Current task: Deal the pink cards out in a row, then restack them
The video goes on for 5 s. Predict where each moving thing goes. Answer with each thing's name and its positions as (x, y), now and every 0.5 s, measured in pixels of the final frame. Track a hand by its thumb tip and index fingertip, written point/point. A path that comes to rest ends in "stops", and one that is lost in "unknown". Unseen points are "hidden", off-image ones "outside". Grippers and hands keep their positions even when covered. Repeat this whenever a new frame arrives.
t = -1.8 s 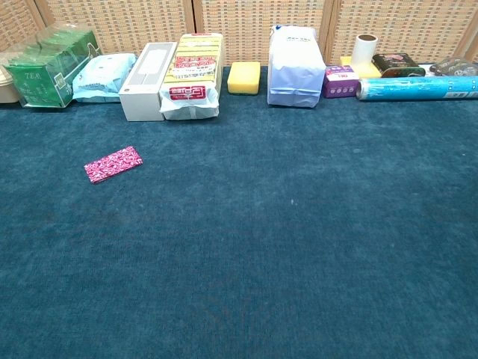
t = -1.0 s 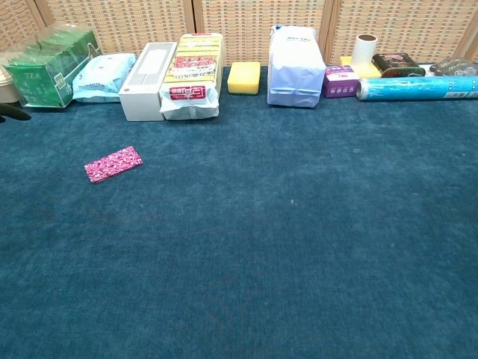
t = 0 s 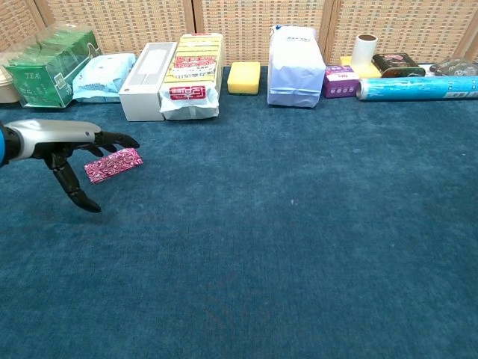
pink patterned card: (114, 164) (114, 173) (121, 187) (130, 203) (141, 217) (150, 227) stops
pink patterned card: (114, 165) (114, 167) (114, 168) (114, 168) (114, 168) (114, 168) (114, 168) (114, 168) (115, 168) (121, 174) (135, 188)
five-fingered robot hand: (100, 211)/(139, 147) (99, 230)/(143, 163) (100, 256)/(154, 185) (99, 280)/(164, 204) (104, 298)/(177, 216) (106, 296)/(183, 209) (89, 245)/(150, 166) (77, 217)/(122, 147) (80, 228)/(126, 161) (84, 240)/(134, 173) (89, 262)/(148, 189)

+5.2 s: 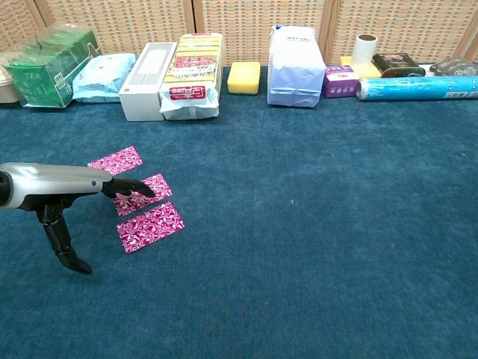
pink patterned card: (114, 164) (114, 164) (114, 164) (114, 164) (114, 164) (114, 164) (114, 164) (114, 164) (114, 164) (116, 161) (123, 160)
five-fingered robot hand: (91, 272)/(155, 196) (92, 215)/(139, 135) (81, 165)/(83, 109) (97, 161)/(97, 134) (106, 165)/(105, 140) (111, 171)/(109, 145) (116, 175)/(113, 150) (117, 178)/(114, 152) (116, 178)/(114, 153) (115, 174)/(114, 150) (122, 173)/(122, 149)

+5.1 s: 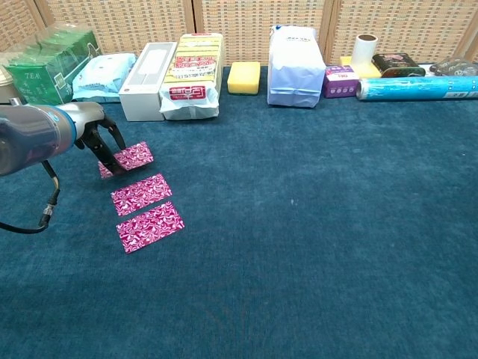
pink patterned card: (125, 160) (133, 177) (137, 182) (138, 188) (139, 188) (140, 189) (139, 188) stops
five-fingered robot hand: (125, 173)/(124, 149) (131, 188)/(133, 164) (136, 196)/(137, 171) (138, 201)/(137, 176) (139, 202)/(139, 177) (142, 202)/(140, 178) (140, 201)/(137, 177) (139, 201)/(135, 176) (140, 201)/(136, 173) (139, 197)/(137, 163) (127, 192)/(134, 153)

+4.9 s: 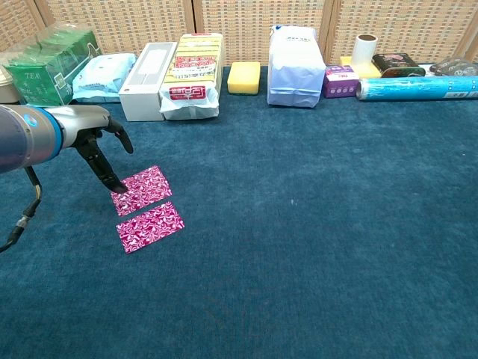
five-fingered robot hand: (127, 191)/(131, 153) (128, 198)/(145, 154) (122, 220)/(160, 173) (106, 216)/(165, 162) (99, 230)/(170, 166) (107, 242)/(181, 178) (115, 250)/(189, 192) (121, 251)/(188, 201) (124, 251)/(181, 210) stops

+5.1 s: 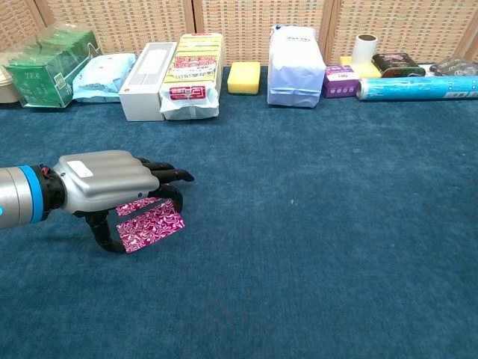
pink patterned card: (151, 227) (152, 221) (143, 203) (119, 174) (133, 184) (136, 182) (138, 176) (138, 178) (141, 186) stops
five-fingered robot hand: (126, 251)/(178, 212) (129, 237)/(176, 203) (121, 217)/(162, 185) (99, 187)/(135, 157) (115, 196)/(151, 166) (117, 195)/(155, 165) (116, 197)/(161, 160) (116, 197)/(161, 160) (114, 197)/(160, 156) (96, 188)/(137, 143) (84, 200)/(121, 156)

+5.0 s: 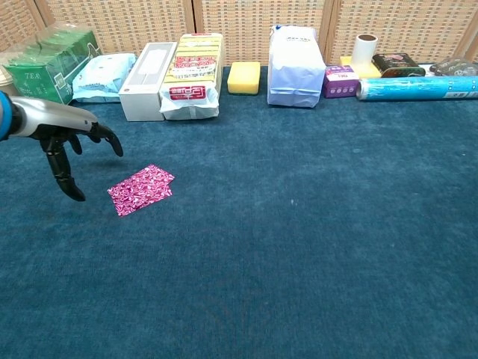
five-fingered robot hand: (84, 200)/(121, 156) (107, 206)/(138, 163) (109, 206)/(139, 162) (115, 212)/(146, 169) (119, 216)/(152, 172) (100, 217)/(132, 174) (94, 222)/(129, 178) (95, 224)/(131, 181) (99, 212)/(132, 165) (109, 213)/(137, 164) (116, 217)/(141, 168)

